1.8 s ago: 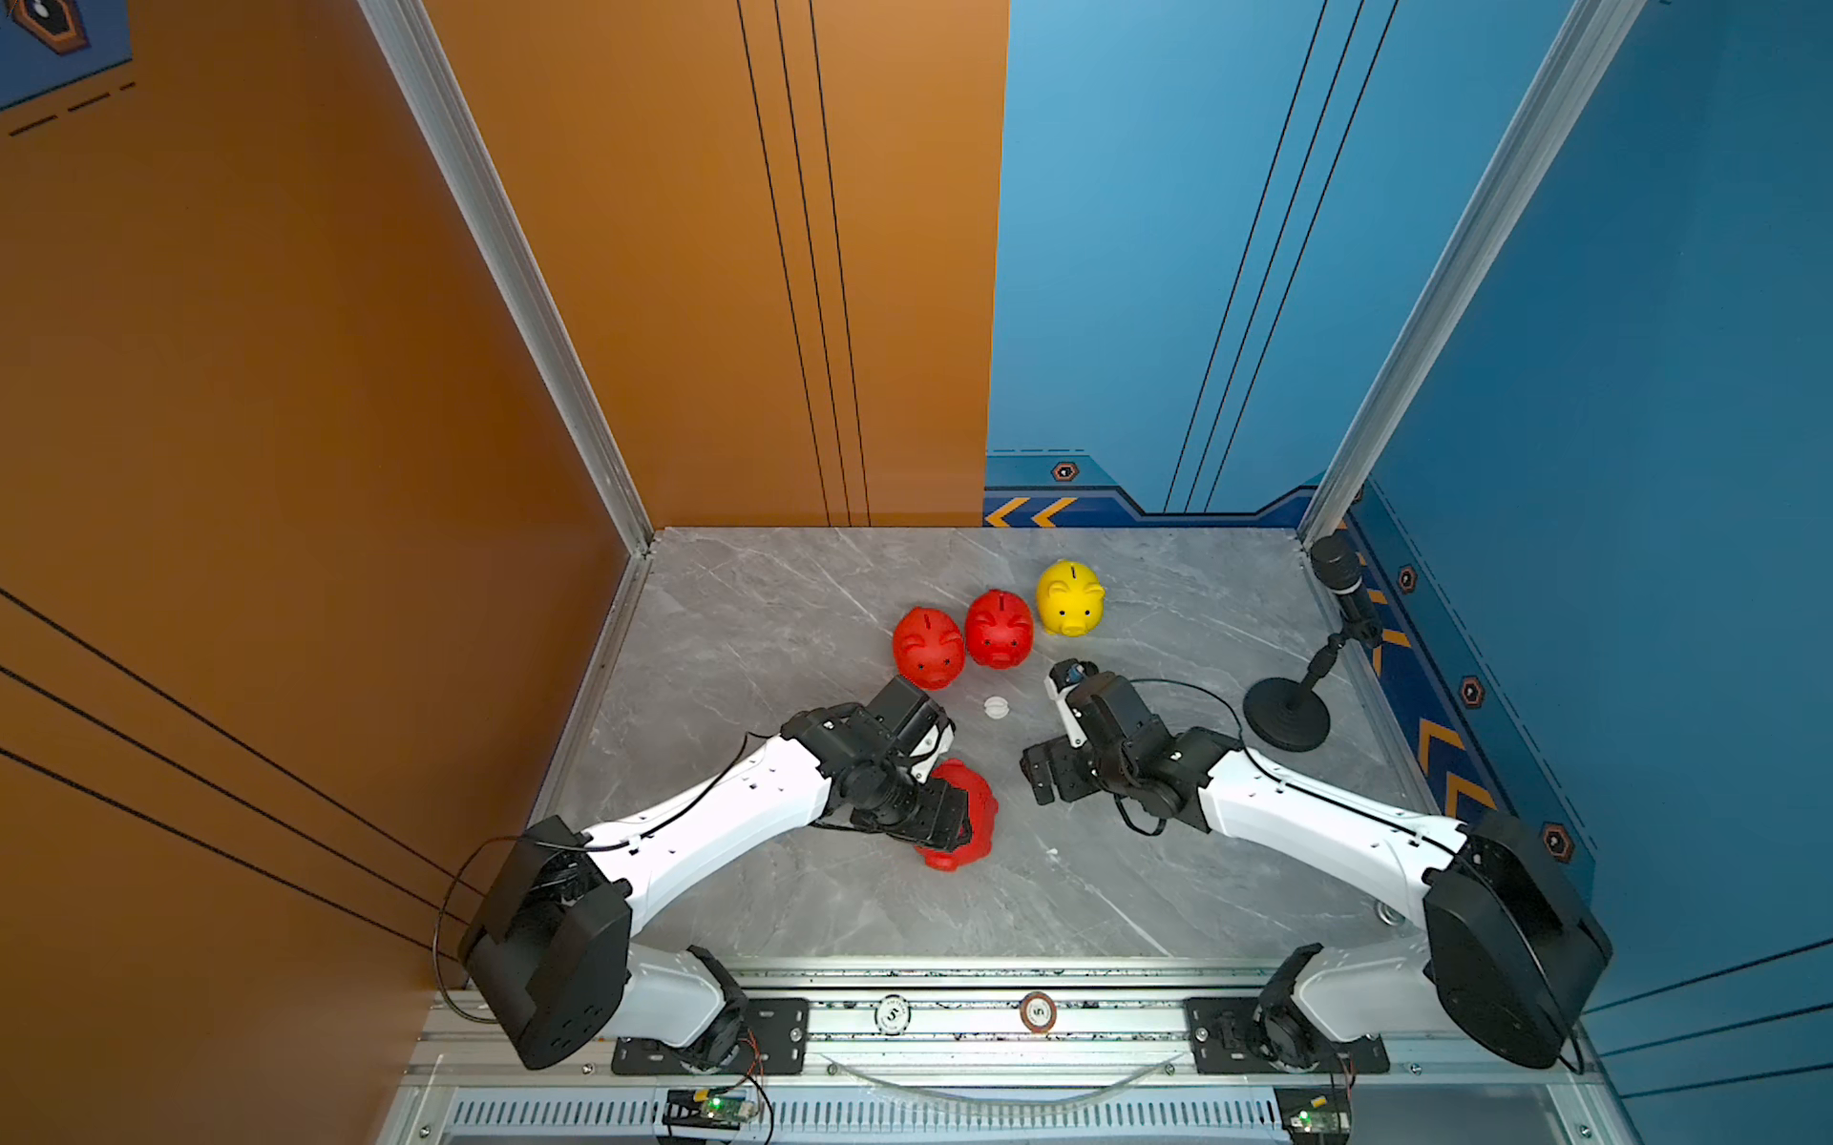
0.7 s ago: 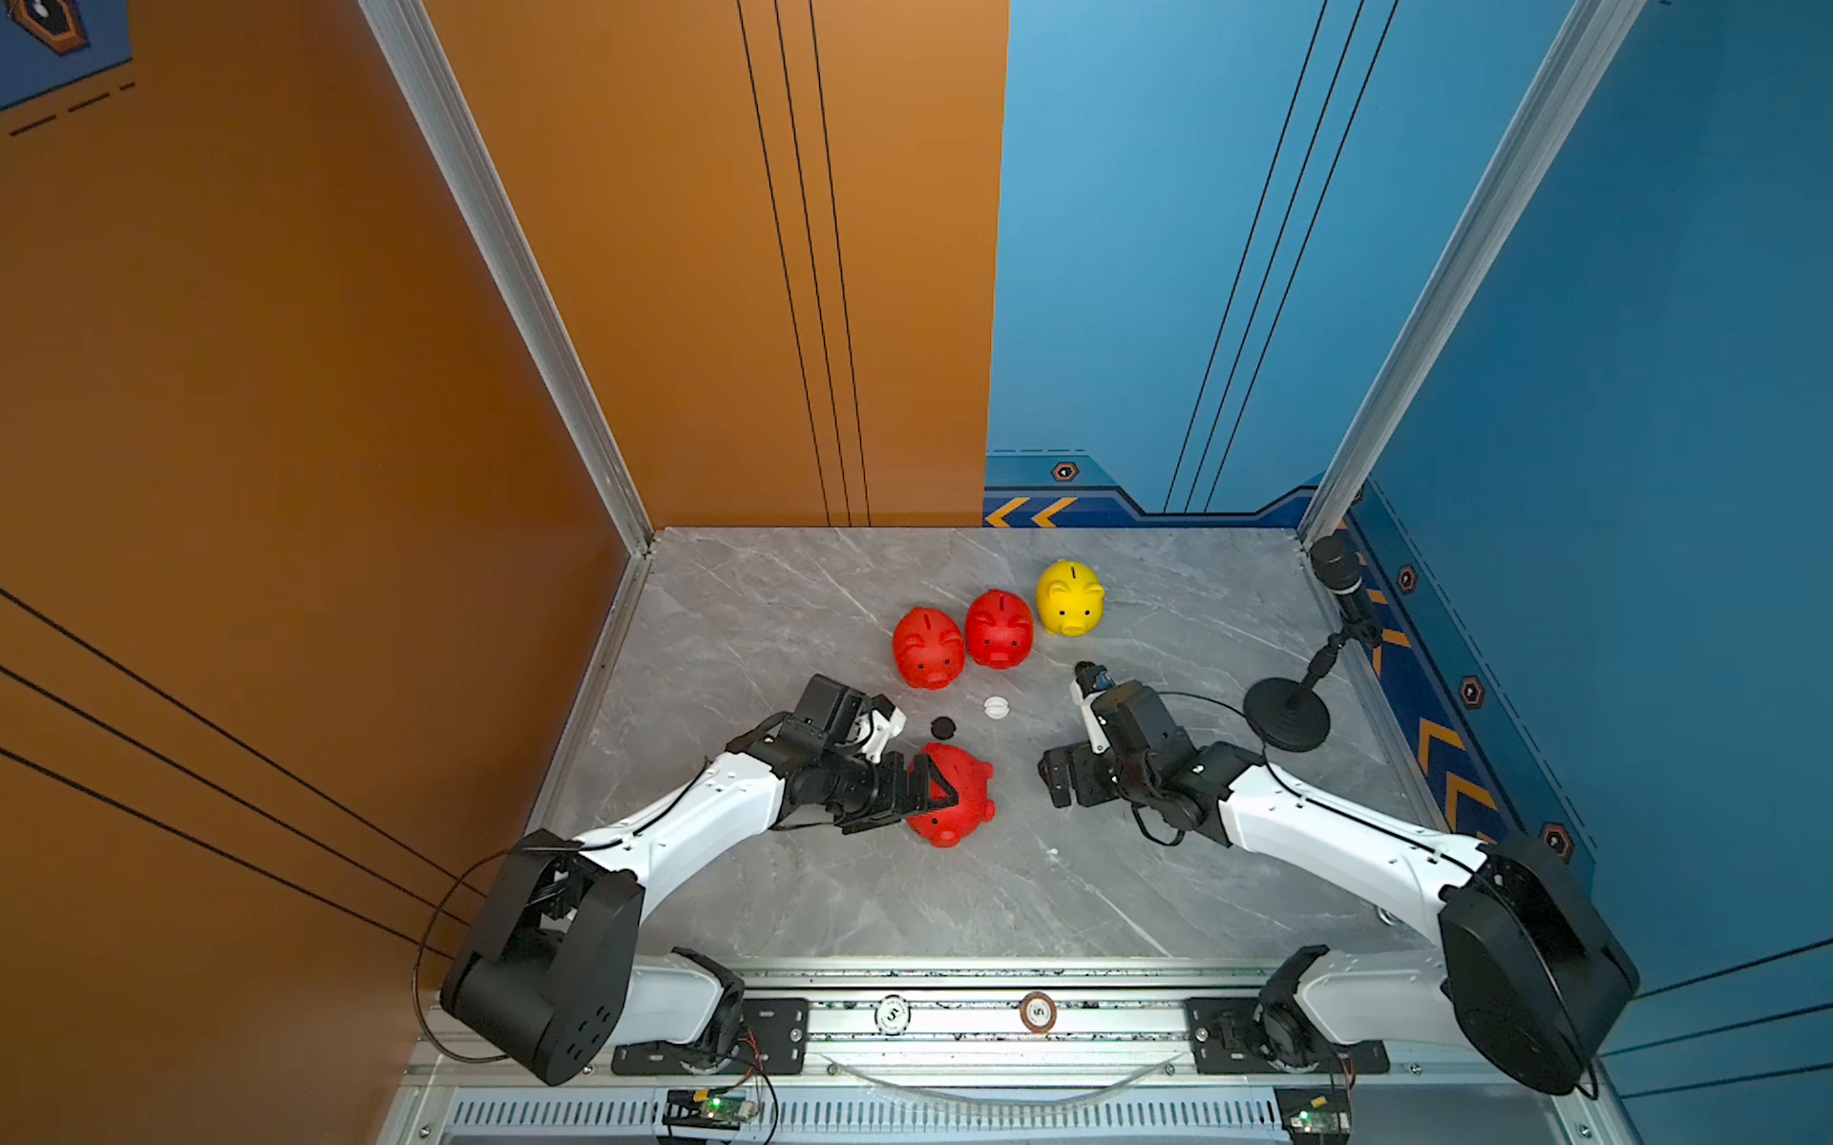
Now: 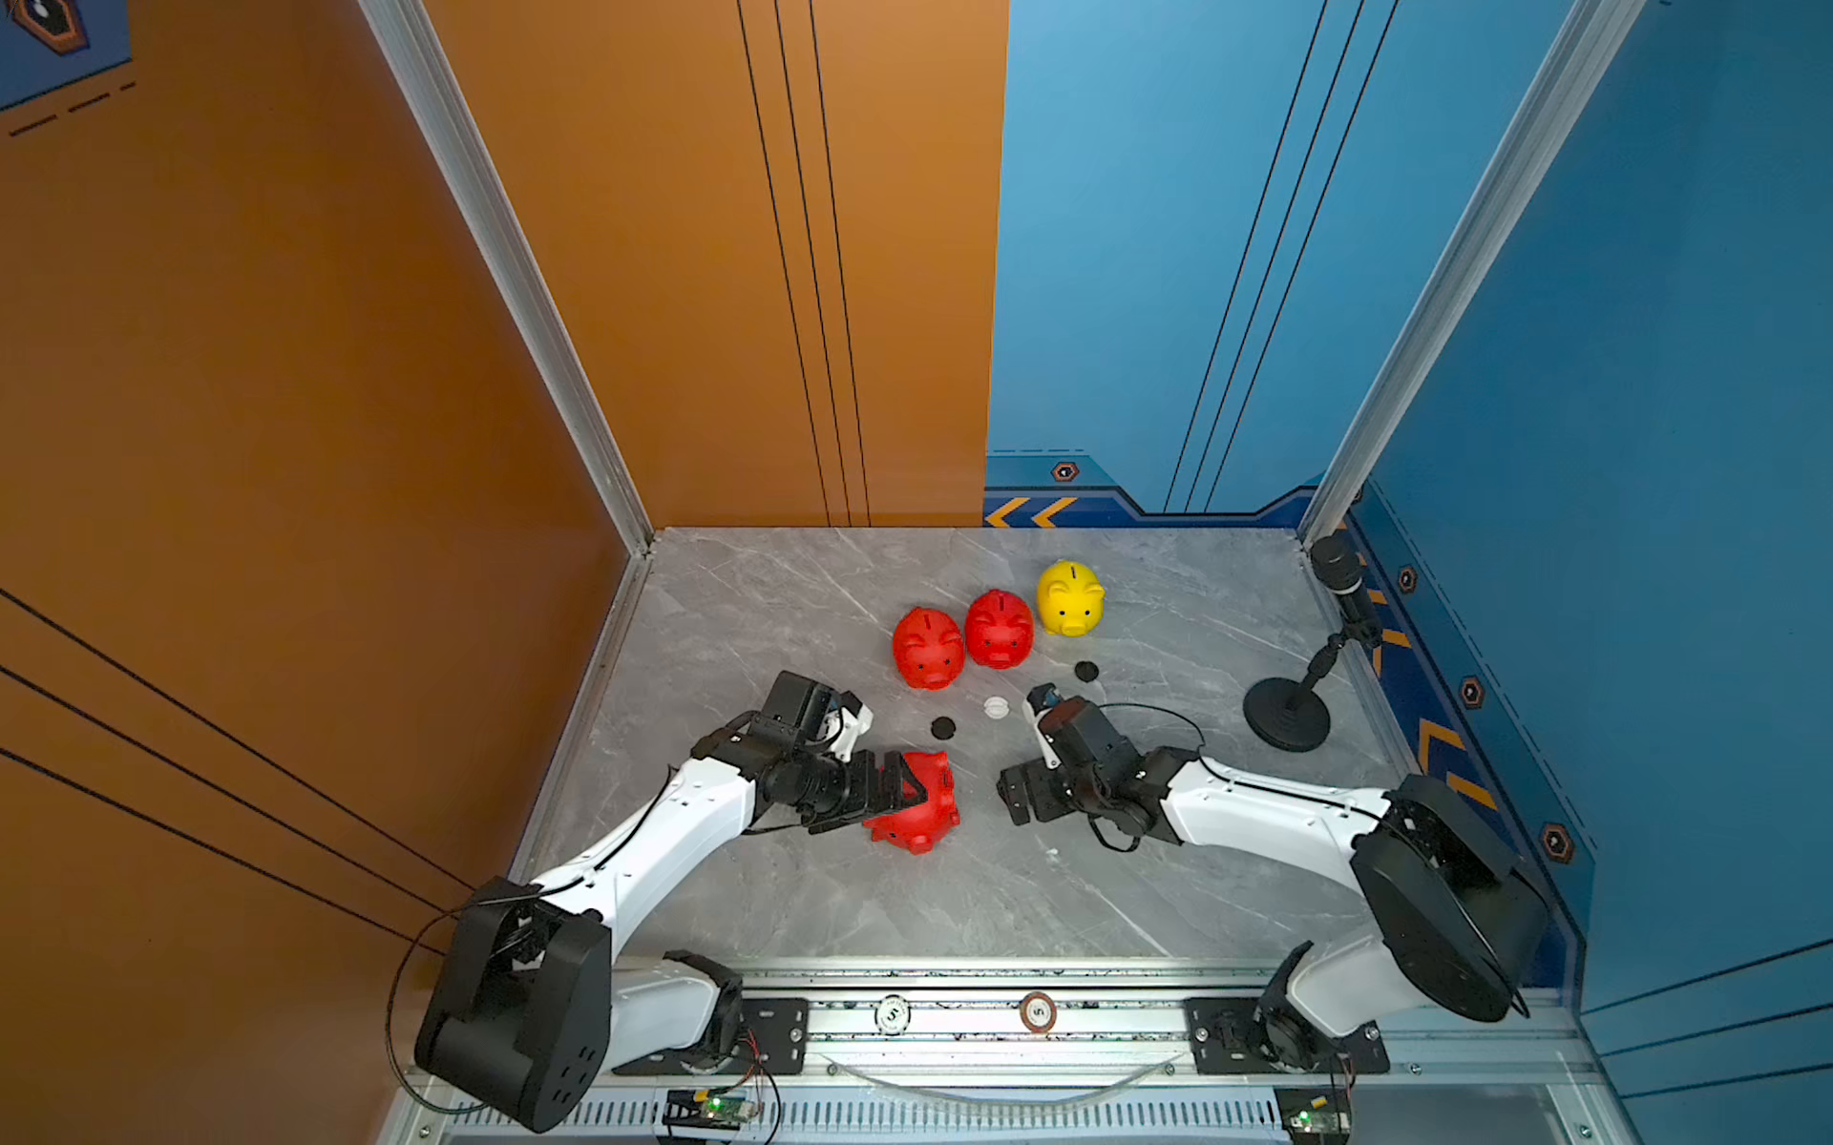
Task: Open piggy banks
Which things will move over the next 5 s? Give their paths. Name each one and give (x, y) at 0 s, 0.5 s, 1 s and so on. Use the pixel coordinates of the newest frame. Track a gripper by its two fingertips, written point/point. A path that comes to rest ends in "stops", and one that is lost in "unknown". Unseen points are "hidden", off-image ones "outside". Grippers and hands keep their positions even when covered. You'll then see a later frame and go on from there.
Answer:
red piggy bank: (914, 799) (920, 799) (925, 798) (925, 794) (925, 793) (925, 790) (923, 783) (924, 780) (931, 784) (946, 798) (952, 811)
robot's left gripper: (867, 812)/(924, 795) (874, 790)/(930, 778) (895, 773)/(951, 768) (904, 765)/(958, 759) (905, 770)/(959, 760) (908, 769)/(960, 756) (909, 765)/(960, 752) (908, 760)/(959, 749) (918, 763)/(968, 756) (931, 776)/(979, 770) (934, 783)/(981, 775)
robot's right gripper: (1000, 788)/(1062, 767) (953, 807)/(1013, 778) (988, 808)/(1042, 784) (986, 803)/(1005, 791) (963, 799)/(977, 791) (958, 803)/(967, 797) (953, 794)/(960, 791) (951, 789)/(953, 789) (961, 798)/(962, 797) (971, 817)/(973, 816) (975, 829)/(976, 828)

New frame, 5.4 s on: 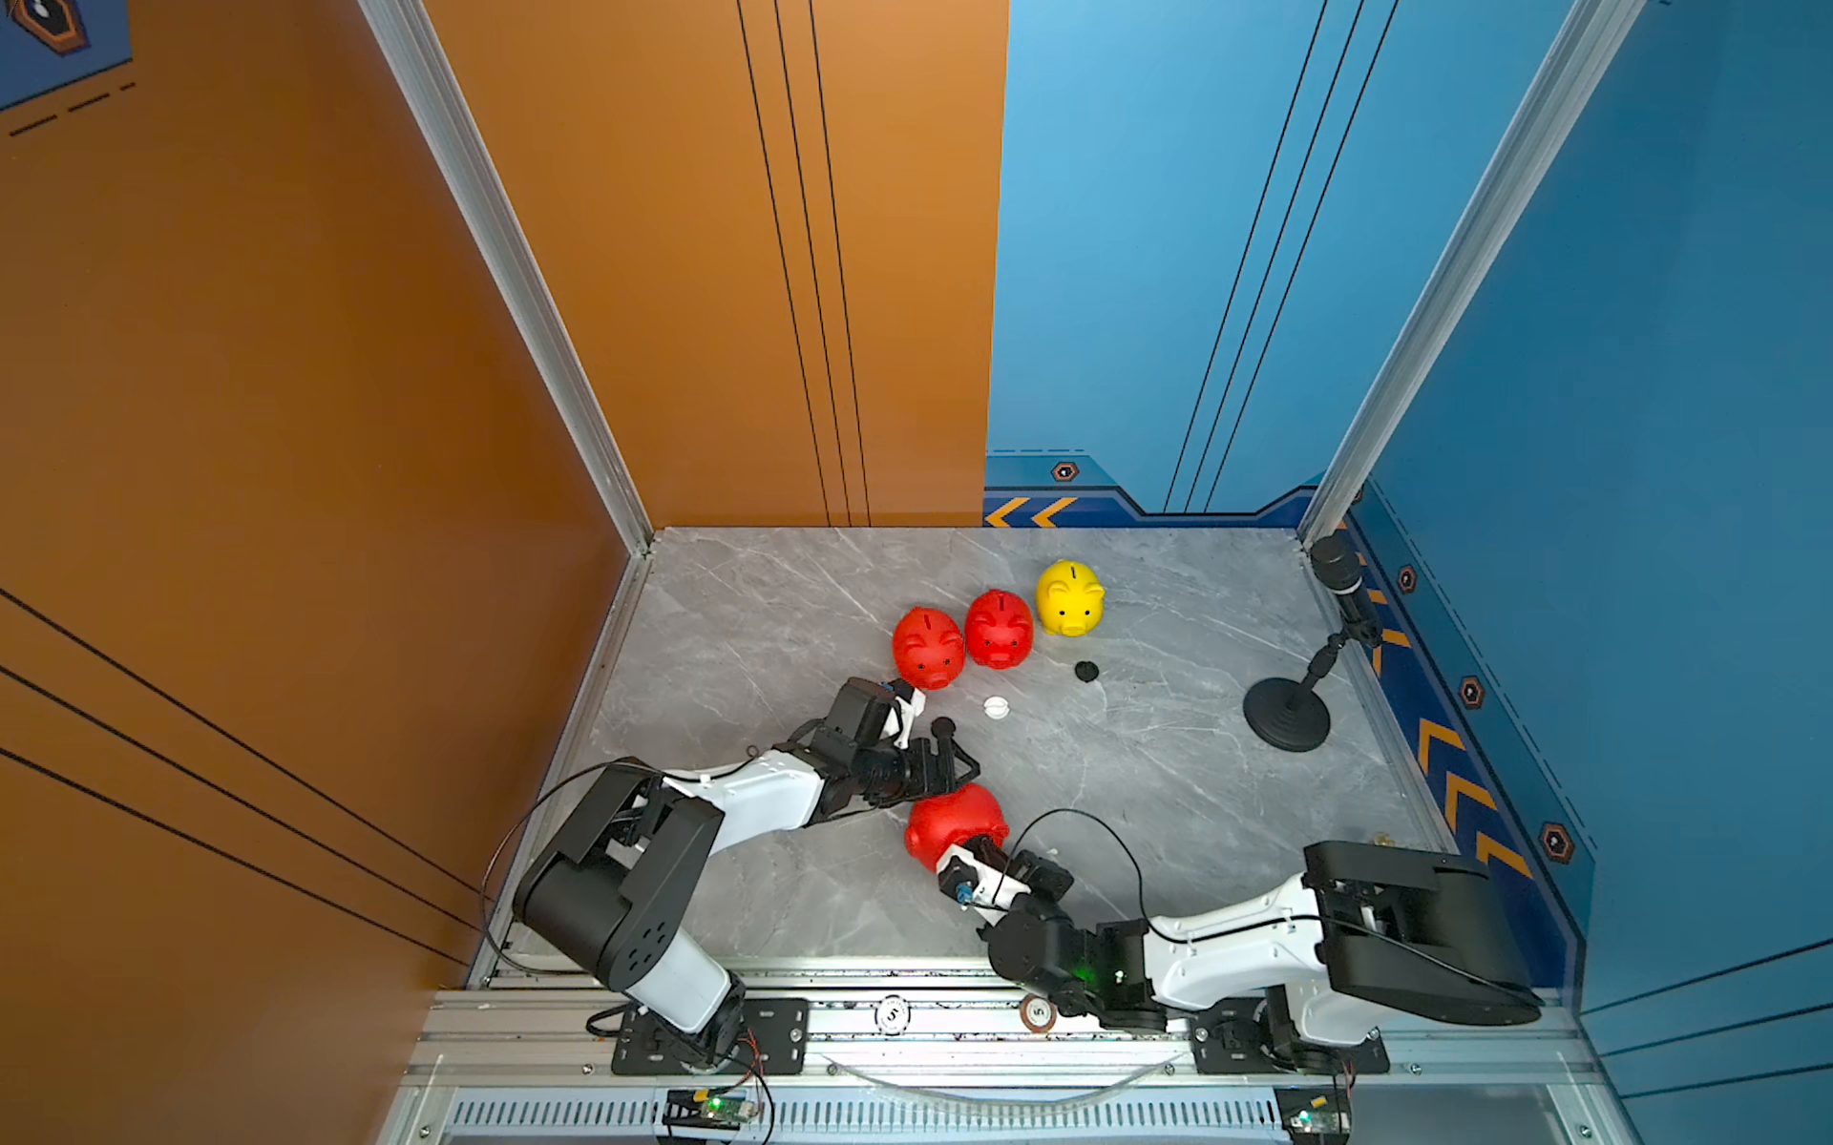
red piggy bank: (957, 827) (960, 842) (962, 852) (958, 845) (950, 833) (941, 830) (931, 823) (922, 815) (920, 811) stops
robot's left gripper: (929, 789)/(977, 777) (922, 791)/(973, 780) (898, 800)/(953, 785) (906, 786)/(956, 775) (905, 780)/(957, 774) (918, 796)/(973, 801) (901, 781)/(959, 786) stops
robot's right gripper: (985, 845)/(986, 844) (1016, 846)/(1018, 845) (1019, 862)/(1021, 860) (999, 899)/(1032, 856) (996, 865)/(1034, 830) (974, 854)/(1013, 820) (946, 840)/(981, 808) (970, 840)/(994, 815) (954, 837)/(972, 816) (947, 824)/(962, 806) (946, 816)/(958, 802)

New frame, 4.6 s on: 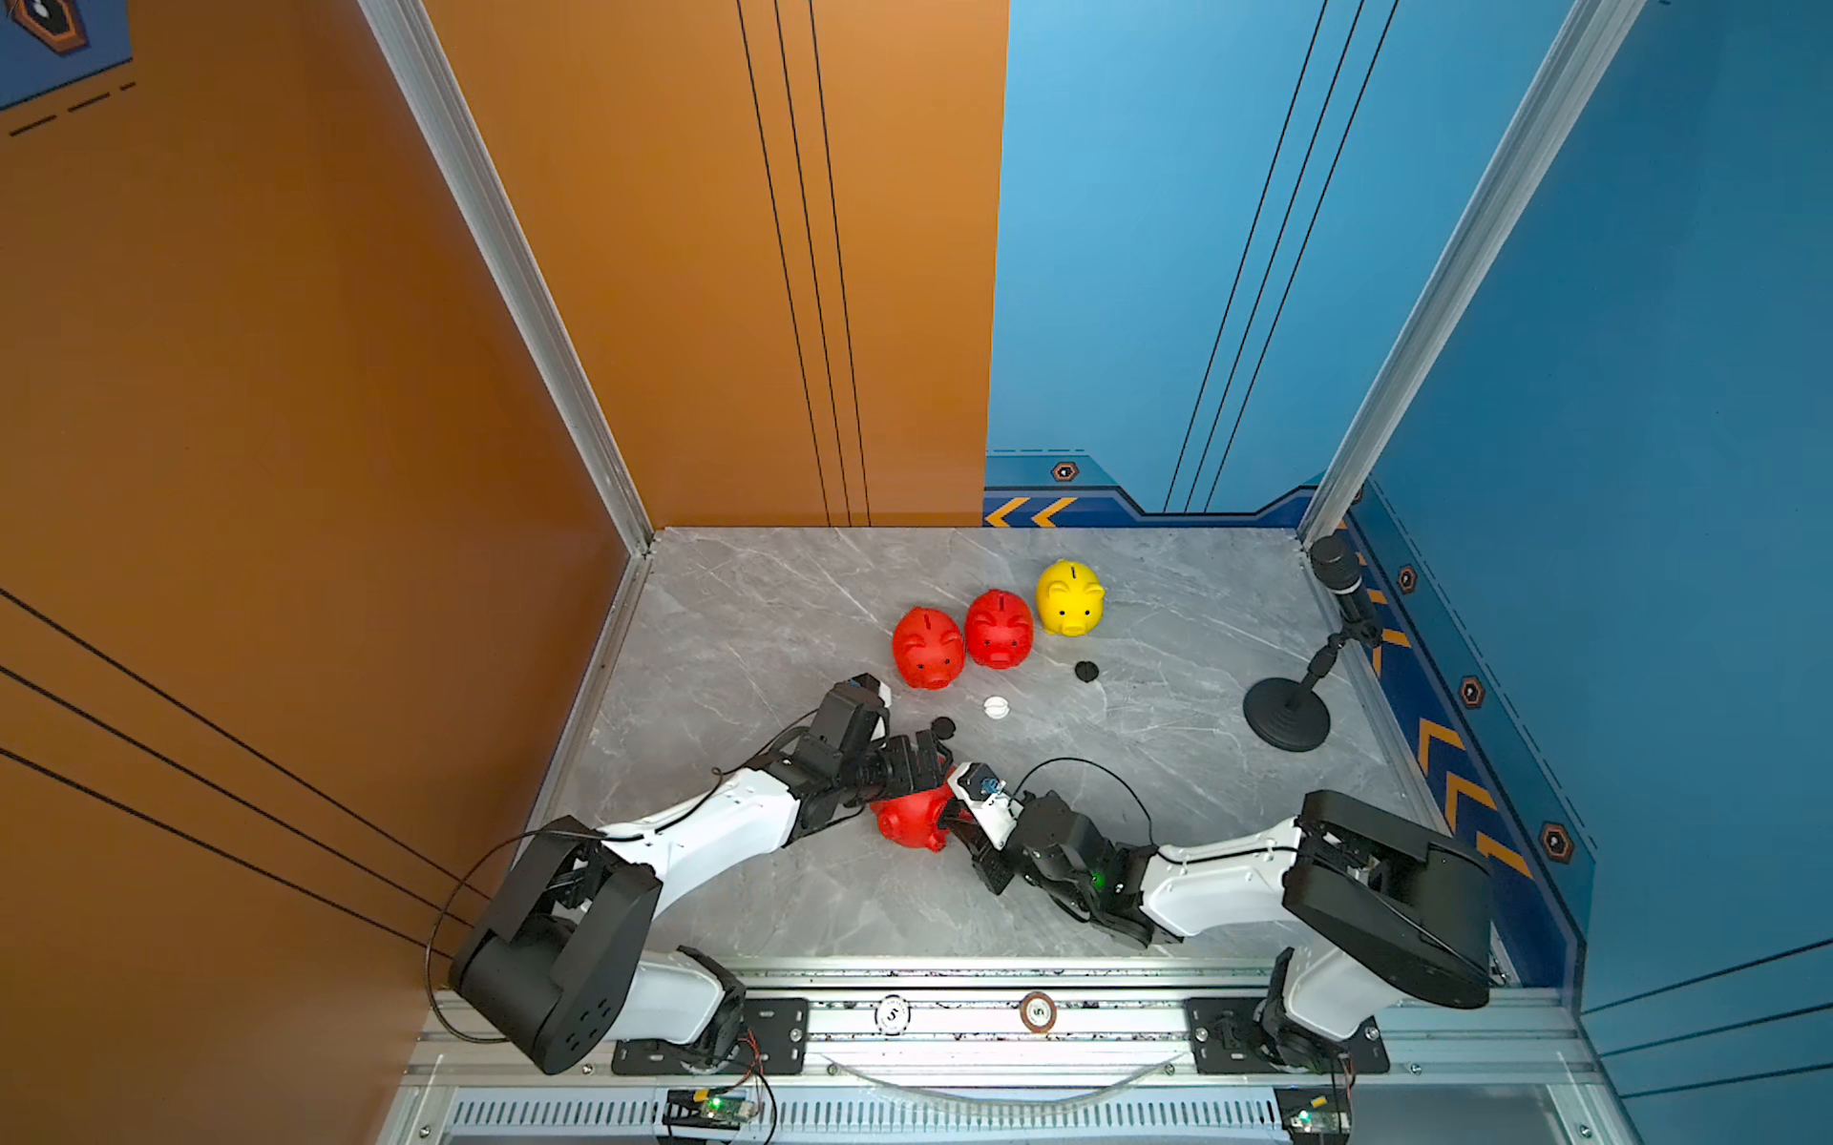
red piggy bank: (914, 804) (915, 801) (918, 799) (922, 799) (926, 803) (935, 814) (944, 826) stops
robot's right gripper: (946, 821)/(960, 805) (946, 815)/(958, 801) (949, 811)/(957, 800) (942, 813)/(950, 802) (944, 808)/(947, 804) (945, 809)/(946, 807) (908, 871)/(908, 870) (922, 881)/(923, 879) (975, 865)/(975, 863) (999, 845)/(1006, 834) (993, 858)/(1011, 841)

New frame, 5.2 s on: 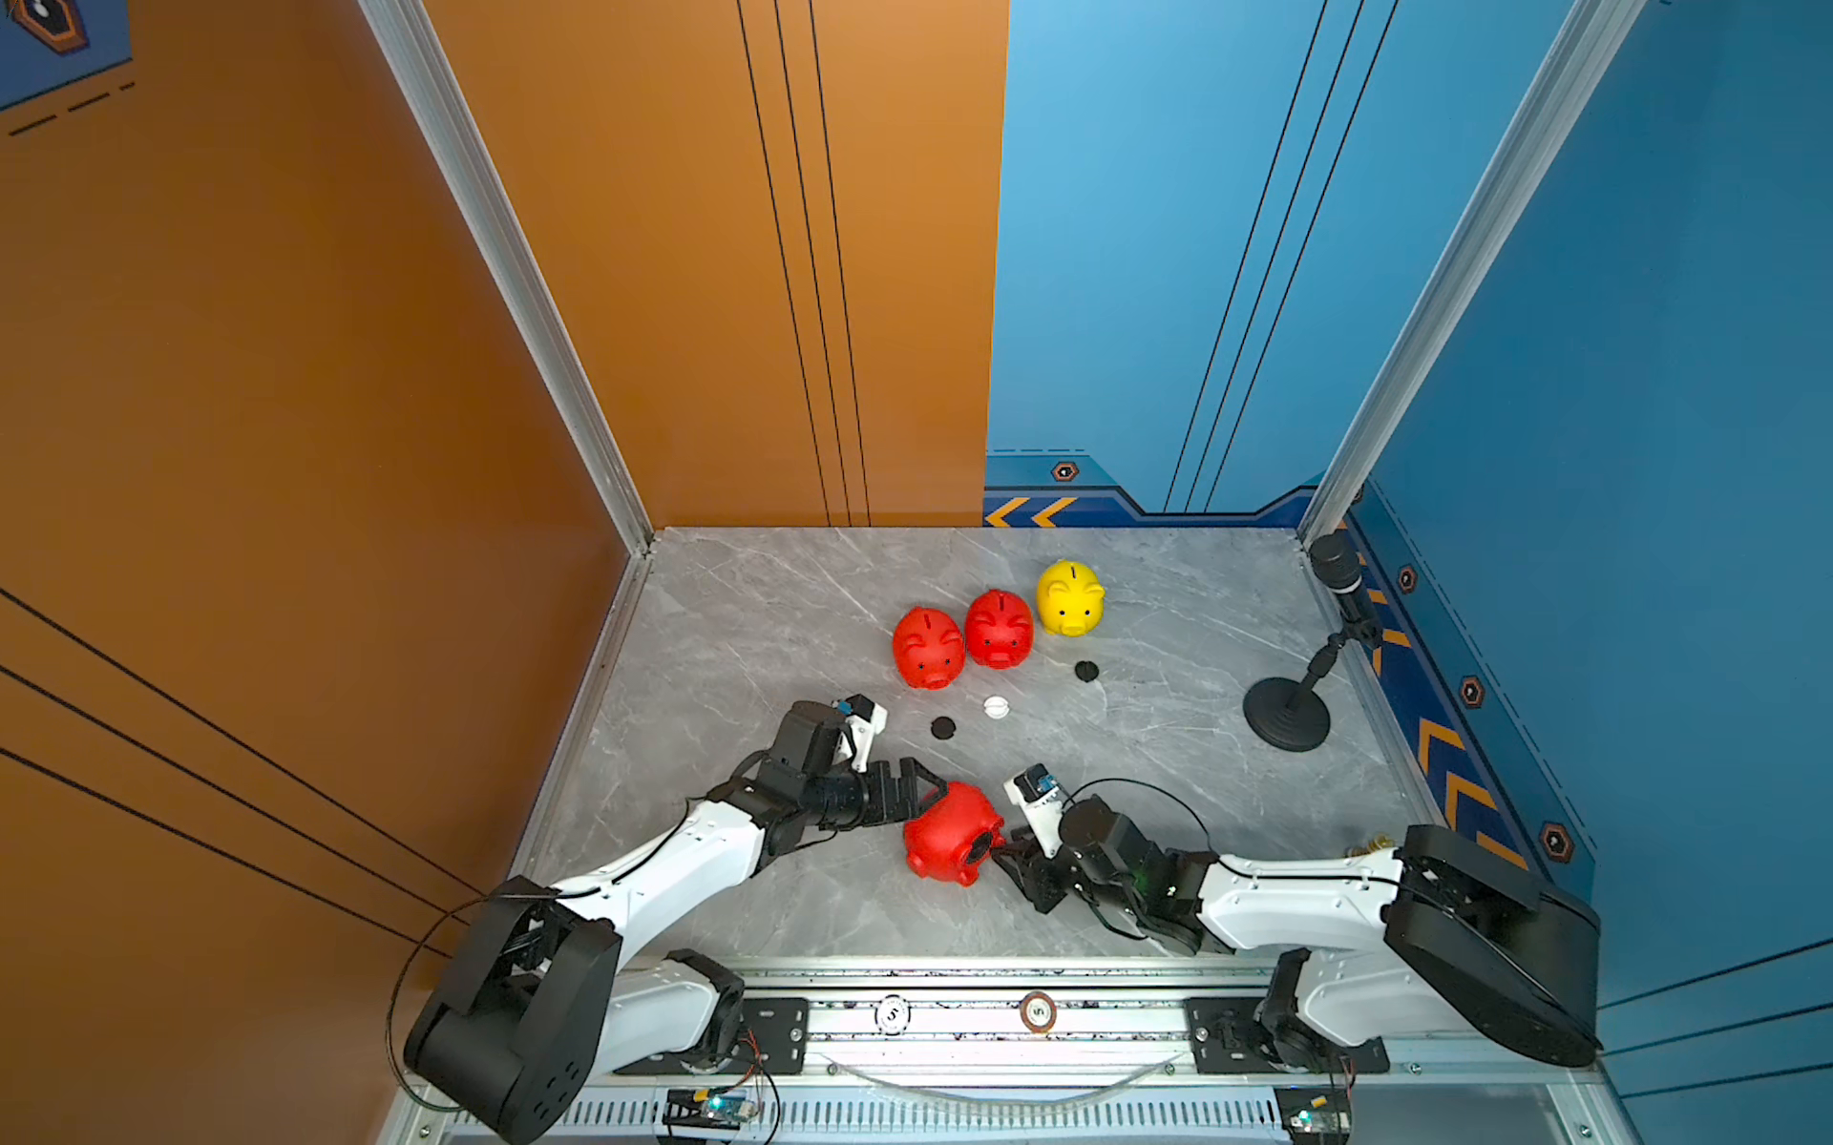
red piggy bank: (951, 830) (919, 830) (901, 828) (889, 829) (886, 824) (892, 817) stops
robot's left gripper: (894, 799)/(944, 788) (892, 799)/(946, 796) (858, 794)/(915, 784) (834, 797)/(892, 780) (850, 812)/(908, 799) (860, 786)/(919, 775) (875, 784)/(933, 774) stops
robot's right gripper: (992, 853)/(1012, 837) (960, 829)/(981, 815) (937, 819)/(957, 805) (926, 834)/(946, 819) (922, 836)/(943, 820) (918, 836)/(937, 820) (954, 844)/(969, 823) (938, 840)/(949, 818) (939, 822)/(948, 806) (932, 821)/(937, 810) (931, 814)/(932, 812)

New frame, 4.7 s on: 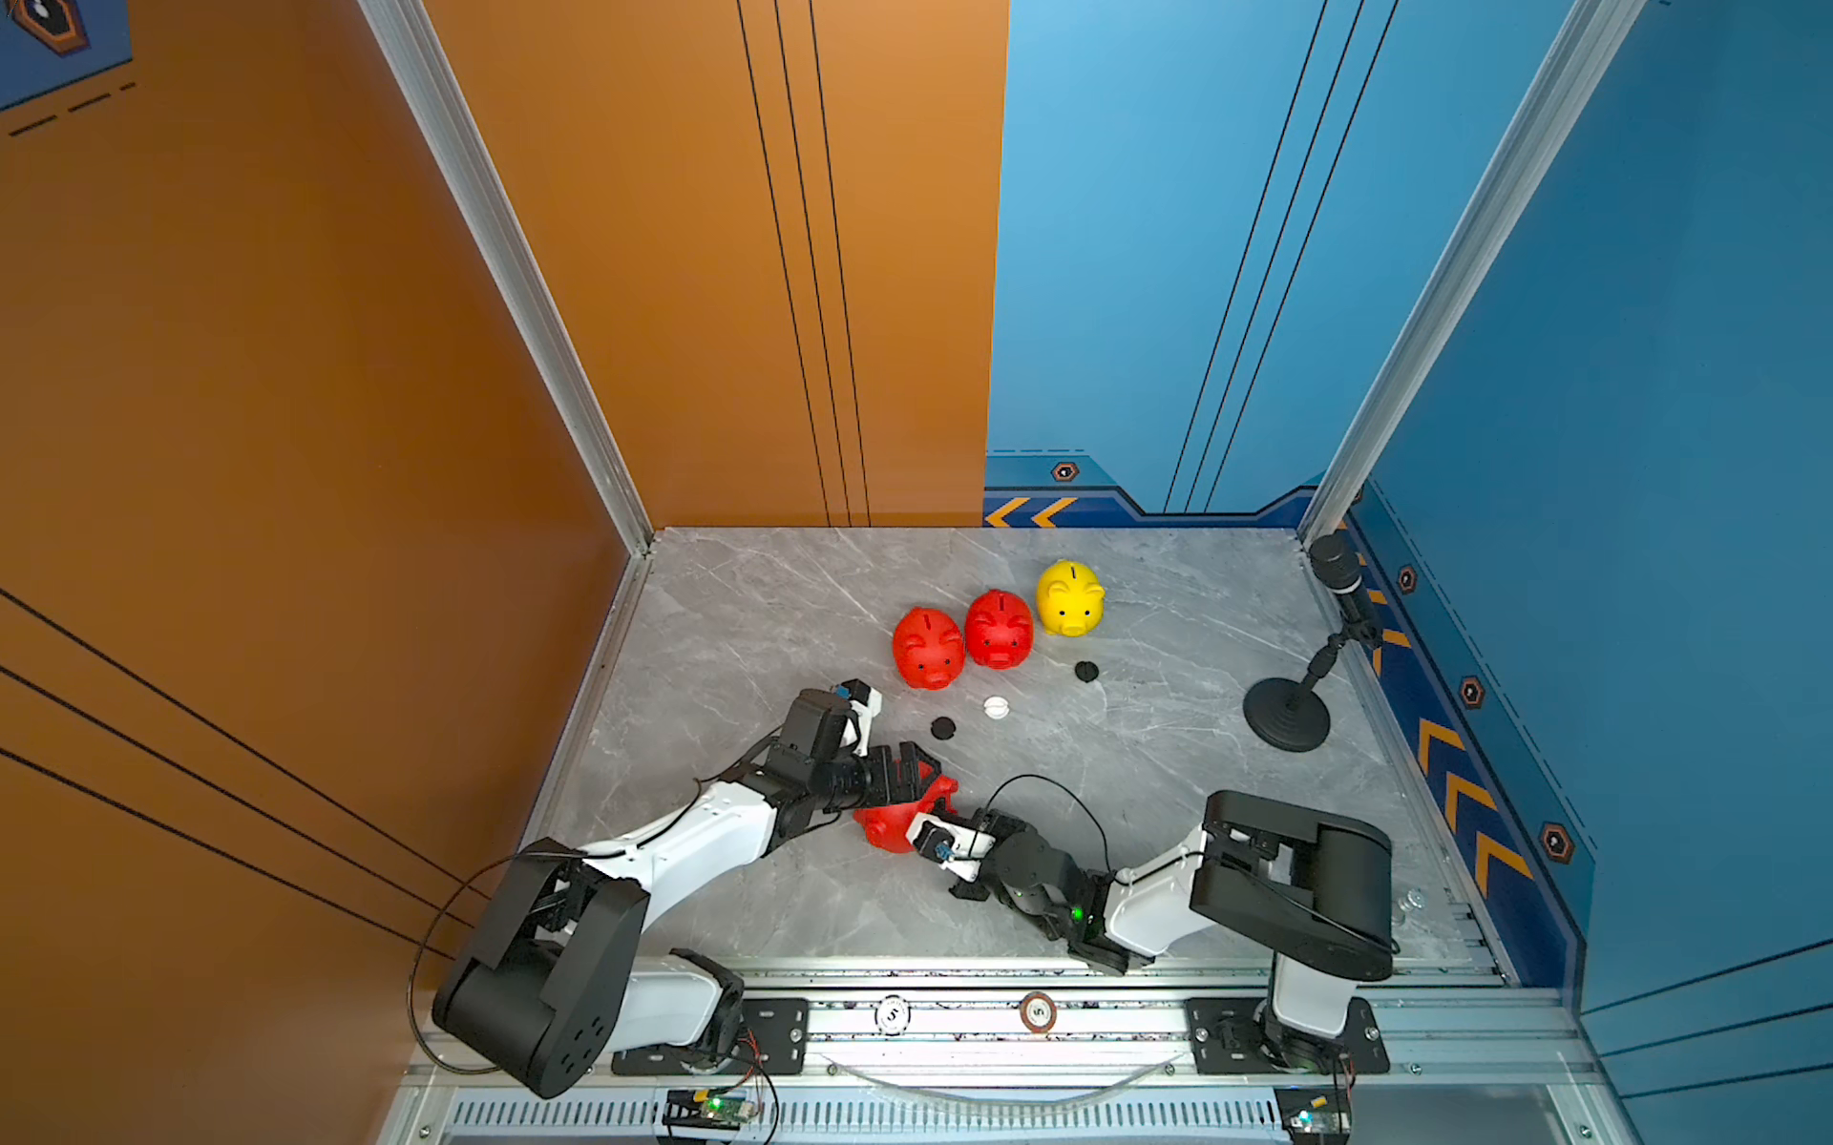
robot's right gripper: (930, 818)/(935, 810) (931, 815)/(932, 814) (930, 823)/(930, 821) (932, 832)/(932, 830) (939, 836)/(940, 835) (962, 847)/(963, 845) (975, 822)/(977, 817) (964, 862)/(970, 842) (946, 858)/(954, 836) (934, 845)/(942, 827) (934, 836)/(938, 827)

